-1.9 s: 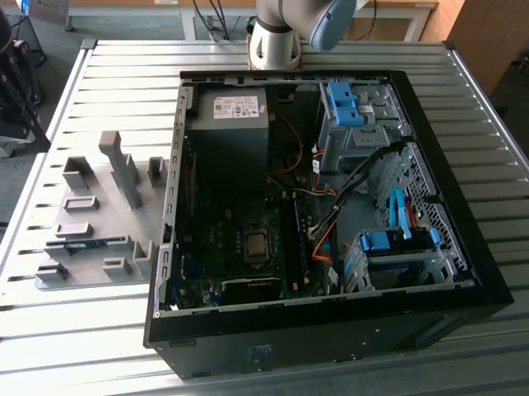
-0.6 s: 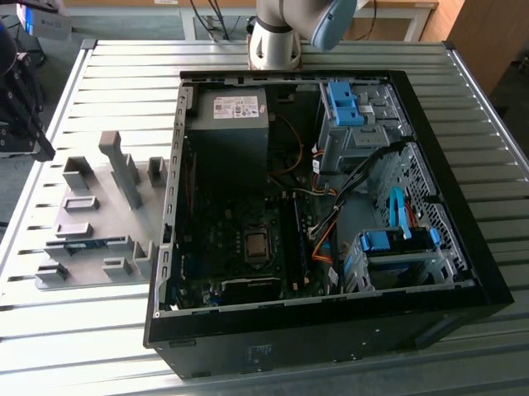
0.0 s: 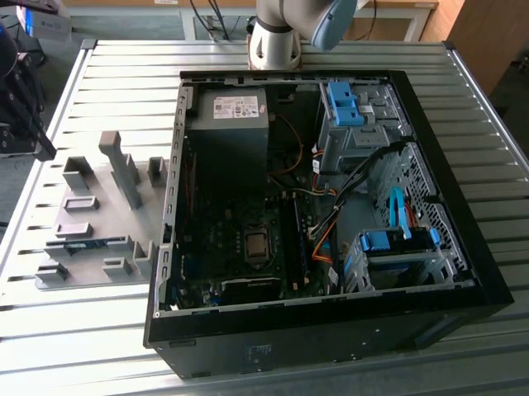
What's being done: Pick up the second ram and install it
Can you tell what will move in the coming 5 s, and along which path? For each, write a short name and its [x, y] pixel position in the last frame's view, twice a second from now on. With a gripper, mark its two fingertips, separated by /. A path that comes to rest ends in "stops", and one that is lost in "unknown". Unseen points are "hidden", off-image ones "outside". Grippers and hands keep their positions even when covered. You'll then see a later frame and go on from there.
black robot gripper: [50, 159]/[55, 153] [52, 161]/[57, 155] [54, 164]/[58, 158] [54, 166]/[59, 159] [55, 167]/[60, 160] [55, 167]/[60, 160] [55, 168]/[60, 160] [56, 169]/[61, 161] stops

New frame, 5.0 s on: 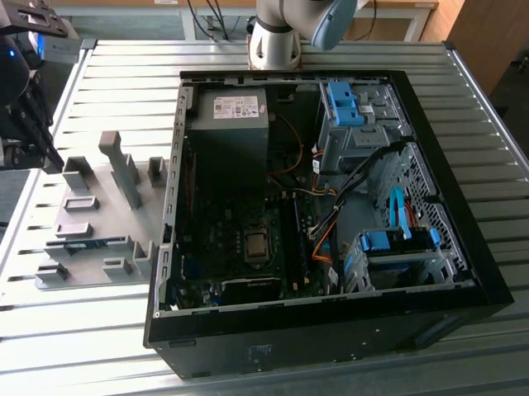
black robot gripper: [58, 172]/[63, 164] [58, 175]/[63, 164] [59, 179]/[64, 166] [60, 182]/[65, 169] [60, 185]/[66, 172] [61, 188]/[67, 175] [62, 191]/[68, 178] [63, 194]/[69, 180] [64, 195]/[69, 181] stops

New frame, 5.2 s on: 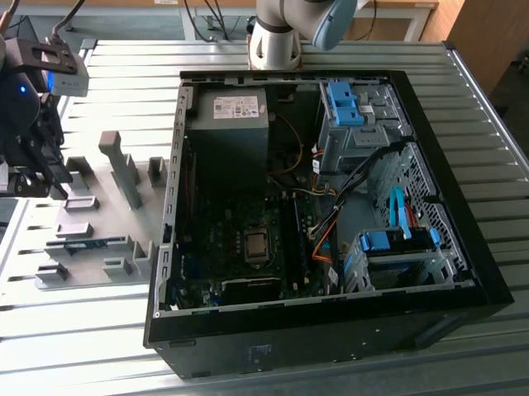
black robot gripper: [64, 199]/[71, 180] [65, 199]/[72, 181] [66, 201]/[72, 183] [67, 205]/[74, 186] [68, 208]/[75, 190] [70, 212]/[76, 195] [71, 217]/[78, 200] [73, 222]/[79, 205] [74, 224]/[80, 207] [75, 226]/[80, 209] [75, 228]/[81, 211]

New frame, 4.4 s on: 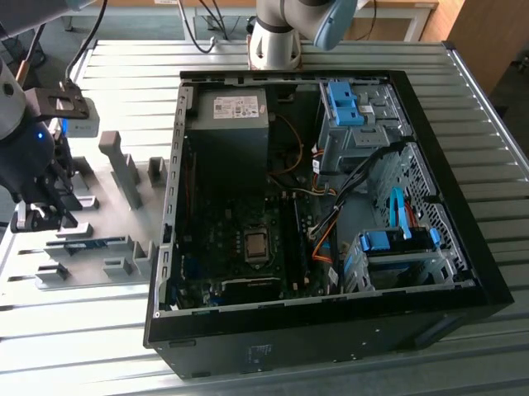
black robot gripper: [74, 226]/[80, 209] [75, 228]/[81, 211] [76, 230]/[82, 212] [78, 233]/[83, 217] [79, 236]/[85, 220] [80, 239]/[86, 223] [82, 243]/[87, 226] [83, 246]/[88, 229] [84, 247]/[89, 231] [85, 247]/[89, 234] [85, 247]/[89, 236]

